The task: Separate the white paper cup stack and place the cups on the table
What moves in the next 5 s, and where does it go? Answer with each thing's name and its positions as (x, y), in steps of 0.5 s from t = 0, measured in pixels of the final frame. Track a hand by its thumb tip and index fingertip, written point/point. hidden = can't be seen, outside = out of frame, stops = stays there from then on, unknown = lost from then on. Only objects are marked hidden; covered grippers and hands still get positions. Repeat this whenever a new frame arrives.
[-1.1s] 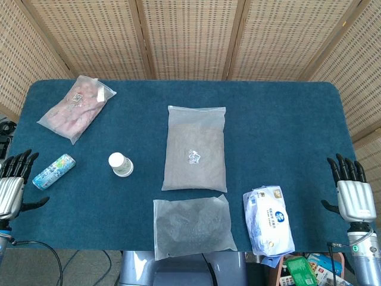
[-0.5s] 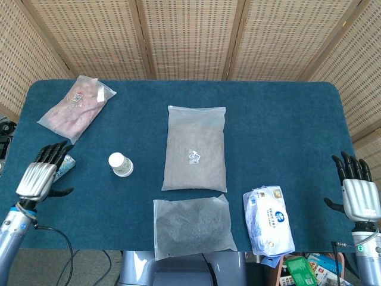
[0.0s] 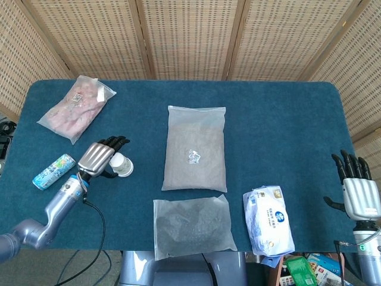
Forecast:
white paper cup stack: (121, 165) (120, 164) (120, 163) (128, 157) (155, 148) (182, 147) (196, 148) (205, 149) (210, 148) stops
left robot hand: (118, 174)/(130, 141) (123, 172)/(132, 149) (123, 171)/(126, 154) (130, 162)/(127, 147) (151, 150)/(148, 136) (177, 148)/(178, 136) (191, 148)/(191, 136) (201, 148)/(201, 136) (206, 148)/(206, 136) stops
right robot hand: (324, 197)/(332, 154) (326, 197)/(335, 154) (327, 197)/(338, 154) (320, 194)/(326, 151) (296, 168)/(294, 138) (267, 158)/(259, 137) (241, 156)/(231, 141) (225, 154)/(216, 141) (226, 151)/(219, 141) (227, 150)/(222, 143) (227, 152)/(221, 145)

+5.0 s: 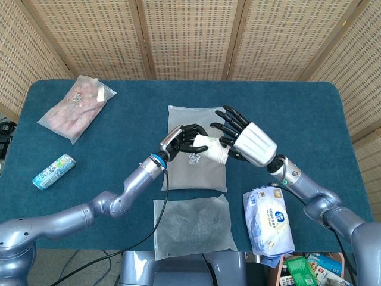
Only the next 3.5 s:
white paper cup stack: (211, 148) (211, 148) (205, 145) (180, 141) (140, 142) (117, 149) (105, 170) (93, 191)
white paper cup with blue print: hidden hidden (221, 149) (235, 153) (250, 163) (260, 167) (266, 171) (271, 173)
left robot hand: (208, 148)/(208, 136) (208, 147)/(208, 136) (202, 145)/(201, 134) (178, 142)/(176, 130) (141, 145)/(139, 130) (118, 155)/(118, 140) (115, 158)/(117, 127) (90, 163)/(84, 121)
right robot hand: (227, 152)/(221, 145) (228, 151)/(223, 145) (235, 151)/(229, 145) (247, 154)/(242, 148) (256, 161)/(251, 156) (257, 168)/(253, 164) (259, 166)/(243, 151) (283, 169)/(271, 139)

